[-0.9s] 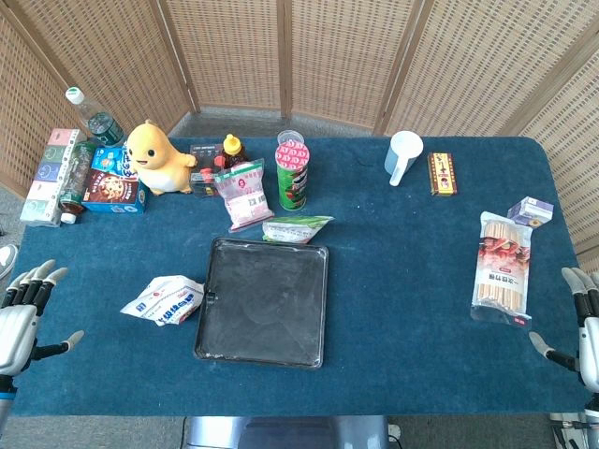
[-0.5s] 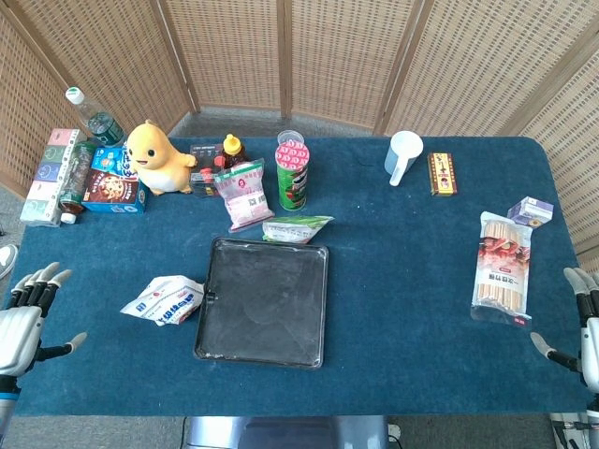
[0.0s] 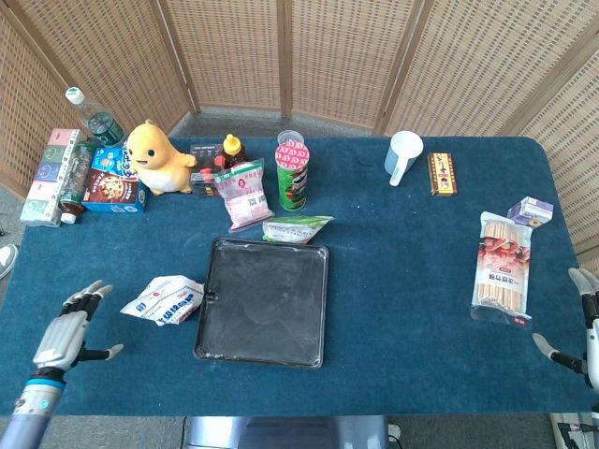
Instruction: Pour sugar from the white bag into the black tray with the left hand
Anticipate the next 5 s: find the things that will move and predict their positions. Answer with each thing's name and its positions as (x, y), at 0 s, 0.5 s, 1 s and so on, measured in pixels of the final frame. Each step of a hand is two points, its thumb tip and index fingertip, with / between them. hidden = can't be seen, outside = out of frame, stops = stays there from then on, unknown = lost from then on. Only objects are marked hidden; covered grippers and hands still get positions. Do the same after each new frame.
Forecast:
white sugar bag: (167, 299) (167, 299) (169, 300) (174, 297) (179, 291) (173, 291) (174, 285) (203, 285) stops
left hand: (123, 346)/(112, 286) (159, 328)/(146, 273) (176, 325)/(168, 269) (183, 313)/(170, 272) (182, 307)/(180, 275) (165, 310)/(163, 276) (158, 300)/(160, 268) (181, 291)/(190, 265) (190, 288)/(206, 278) (194, 282)/(214, 282) (192, 282)/(212, 282)
right hand: (533, 334)/(569, 269) (538, 334)/(577, 268) (541, 333)/(581, 268) (540, 333)/(581, 268) (538, 333)/(577, 268) (536, 334)/(575, 269) (535, 335)/(573, 269) (536, 334)/(575, 268) (538, 334)/(577, 268) stops

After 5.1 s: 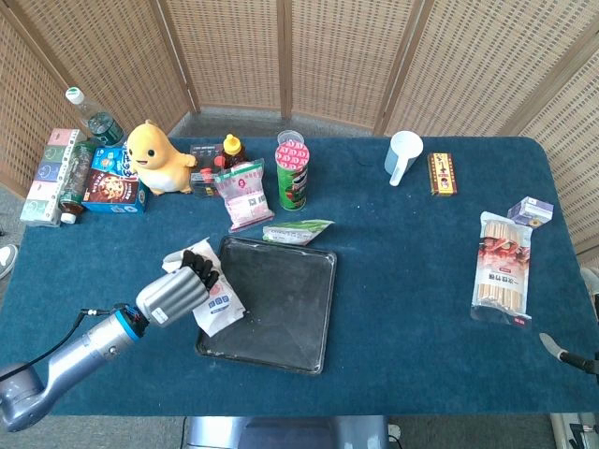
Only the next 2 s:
white sugar bag: (206, 288) (197, 285) (183, 285) (188, 295) (185, 305)
left hand: (191, 283)/(212, 282) (175, 291)/(184, 265) (162, 298)/(167, 267) (164, 309)/(167, 272) (136, 318)/(134, 261)
right hand: (540, 334)/(581, 268) (536, 334)/(575, 268) (533, 335)/(569, 269) stops

